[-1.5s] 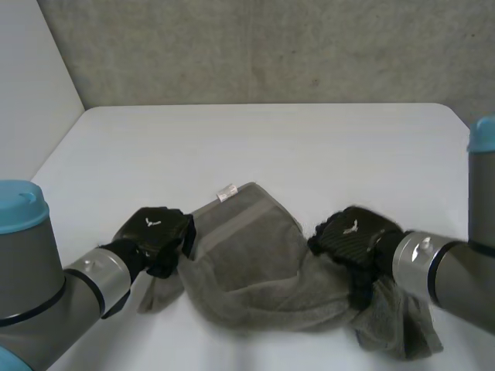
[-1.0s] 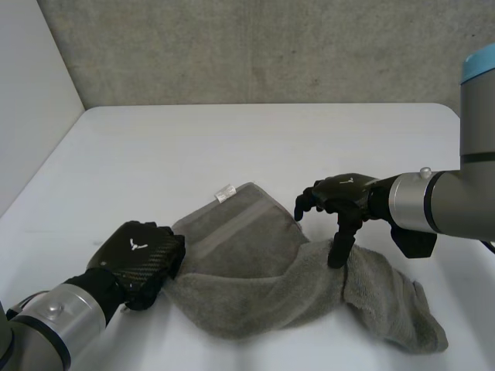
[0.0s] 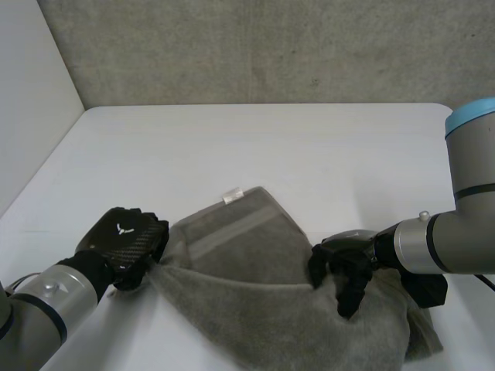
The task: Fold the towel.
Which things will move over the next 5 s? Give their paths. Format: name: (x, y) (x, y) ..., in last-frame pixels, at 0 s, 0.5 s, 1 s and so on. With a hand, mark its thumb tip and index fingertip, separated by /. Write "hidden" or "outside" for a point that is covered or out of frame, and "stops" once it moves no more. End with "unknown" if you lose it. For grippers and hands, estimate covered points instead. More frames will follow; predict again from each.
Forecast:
gray towel: (280, 290) (249, 242) (219, 195) (216, 206) (220, 232) (220, 224) (232, 236) (228, 151) (250, 107) (271, 212) (259, 219)
left robot hand: (147, 270)/(159, 258) (152, 252)/(165, 236) (156, 234)/(171, 215) (158, 268)/(174, 247) (159, 316)/(178, 294) (121, 236)/(135, 214) (135, 196)/(146, 181) (145, 76)/(155, 60) (144, 122)/(157, 111) (162, 255)/(175, 236) (149, 234)/(167, 189)
right robot hand: (344, 315)/(316, 286) (345, 270)/(317, 227) (346, 225)/(318, 169) (311, 229)/(286, 187) (267, 245)/(244, 224) (325, 149)/(309, 132) (360, 185)/(345, 168) (354, 62)/(343, 45) (353, 132)/(340, 112) (340, 269)/(327, 253) (360, 260)/(349, 246)

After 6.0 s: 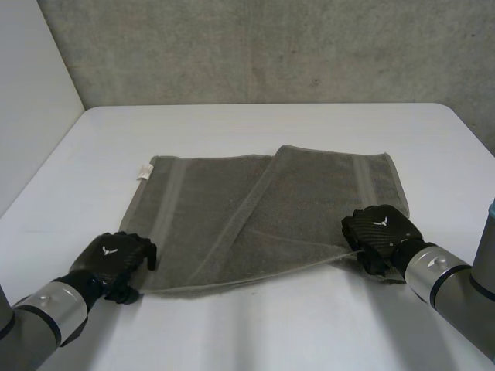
gray towel: (261, 218) (261, 218) (261, 217) (264, 214) (266, 210) (263, 214) (263, 215) (260, 204) (256, 184) (258, 155) (262, 124)
left robot hand: (138, 297)/(152, 268) (140, 295)/(154, 270) (142, 292)/(155, 272) (135, 268)/(147, 253) (117, 232)/(128, 222) (77, 210)/(87, 199) (78, 215)/(87, 204) (72, 187)/(83, 175) (60, 137)/(77, 124) (85, 130)/(98, 117) (115, 129)/(124, 116)
right robot hand: (362, 260)/(353, 247) (364, 261)/(355, 248) (365, 261)/(357, 249) (367, 260)/(358, 248) (370, 263)/(360, 245) (381, 283)/(367, 241) (363, 297)/(347, 258) (394, 249)/(376, 217) (459, 159)/(437, 139) (437, 138)/(419, 122) (403, 126)/(389, 112)

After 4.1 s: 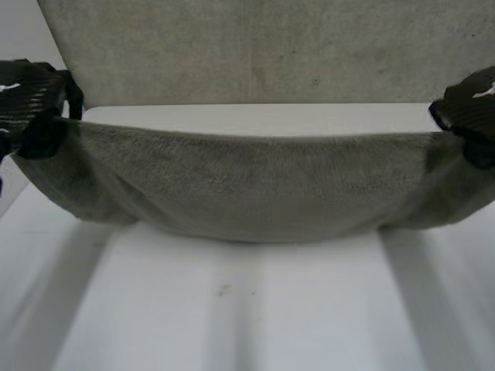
gray towel: (255, 182) (259, 151) (263, 121) (264, 203) (266, 216) (263, 204) (262, 206) (262, 208) (270, 212) (286, 220) (281, 223)
left robot hand: (59, 131)/(76, 118) (89, 130)/(101, 117) (118, 128)/(127, 116) (121, 222)/(134, 209) (129, 206)/(144, 190) (149, 181)/(162, 152) (150, 189)/(162, 140) (152, 197)/(162, 129) (152, 201)/(160, 123) (149, 201)/(156, 122) (153, 205)/(160, 126)
right robot hand: (466, 148)/(445, 130) (433, 137)/(415, 121) (399, 125)/(385, 111) (412, 215)/(393, 198) (409, 201)/(391, 183) (390, 182)/(379, 164) (401, 202)/(390, 185) (412, 222)/(402, 206) (369, 223)/(356, 205) (274, 208)/(257, 183) (303, 227)/(275, 170)

